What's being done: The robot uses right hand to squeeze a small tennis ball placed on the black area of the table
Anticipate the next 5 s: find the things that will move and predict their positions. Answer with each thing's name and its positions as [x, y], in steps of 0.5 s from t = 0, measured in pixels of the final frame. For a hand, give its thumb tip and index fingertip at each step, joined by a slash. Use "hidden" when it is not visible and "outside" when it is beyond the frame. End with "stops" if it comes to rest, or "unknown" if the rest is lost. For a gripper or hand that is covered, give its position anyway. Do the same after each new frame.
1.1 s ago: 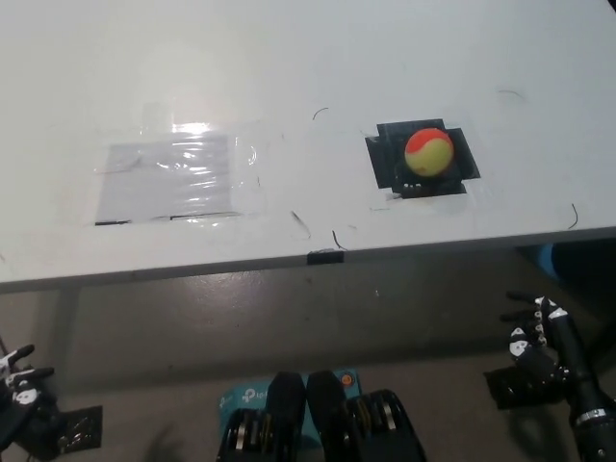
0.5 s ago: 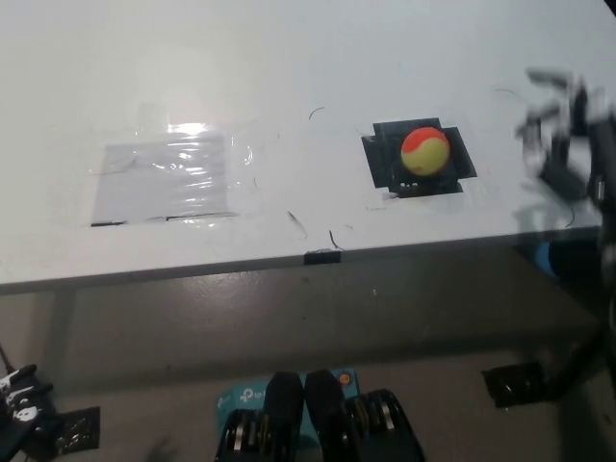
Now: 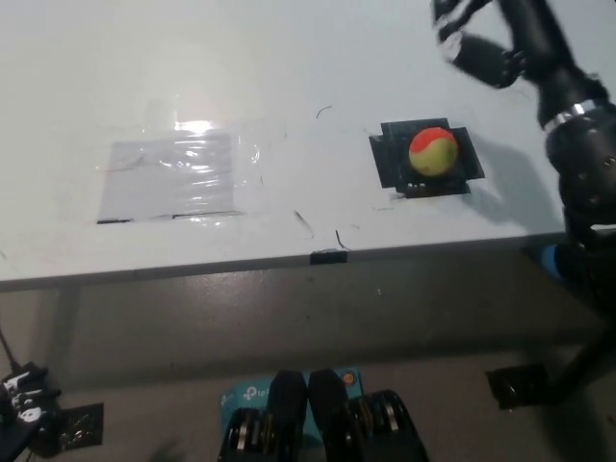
yellow and orange tennis ball: [429, 152] [429, 152] [429, 152] [429, 152] [429, 152] [425, 154] [419, 156] [420, 158] [431, 164] [464, 117] [495, 90]
left hand: [60, 393]/[45, 371] [63, 392]/[48, 371] [64, 390]/[51, 369] [66, 381]/[56, 363] [66, 374]/[58, 356] [66, 371]/[57, 344] [66, 371]/[57, 331] [66, 356]/[55, 312] [64, 363]/[58, 317] [63, 381]/[54, 334] [60, 390]/[56, 343]
right hand: [439, 31]/[434, 12] [400, 94]/[397, 7] [411, 143]/[403, 43] [401, 183]/[399, 83] [398, 190]/[411, 105] [399, 185]/[411, 118] [398, 175]/[401, 126] [401, 177]/[401, 136] [408, 179]/[420, 141] [445, 92]/[453, 78] [500, 55]/[506, 45]

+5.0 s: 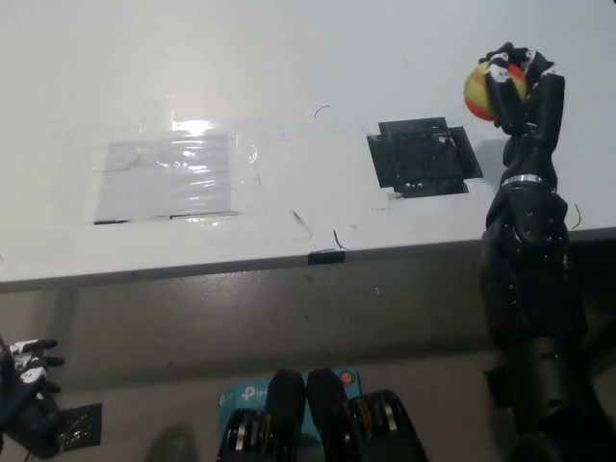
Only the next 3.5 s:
yellow and orange tennis ball: [495, 90] [525, 90] [506, 83] [460, 162] [430, 184] [416, 176] stops
left hand: [60, 390]/[56, 343] [55, 392]/[53, 338] [55, 386]/[50, 333] [58, 384]/[51, 331] [62, 371]/[53, 322] [62, 365]/[54, 314] [62, 370]/[54, 319] [62, 381]/[56, 330]
right hand: [500, 55]/[506, 45] [552, 57]/[557, 51] [525, 46]/[522, 38] [440, 141]/[447, 125] [399, 178]/[412, 143] [385, 187]/[390, 134] [369, 189]/[379, 112] [369, 154]/[393, 63]

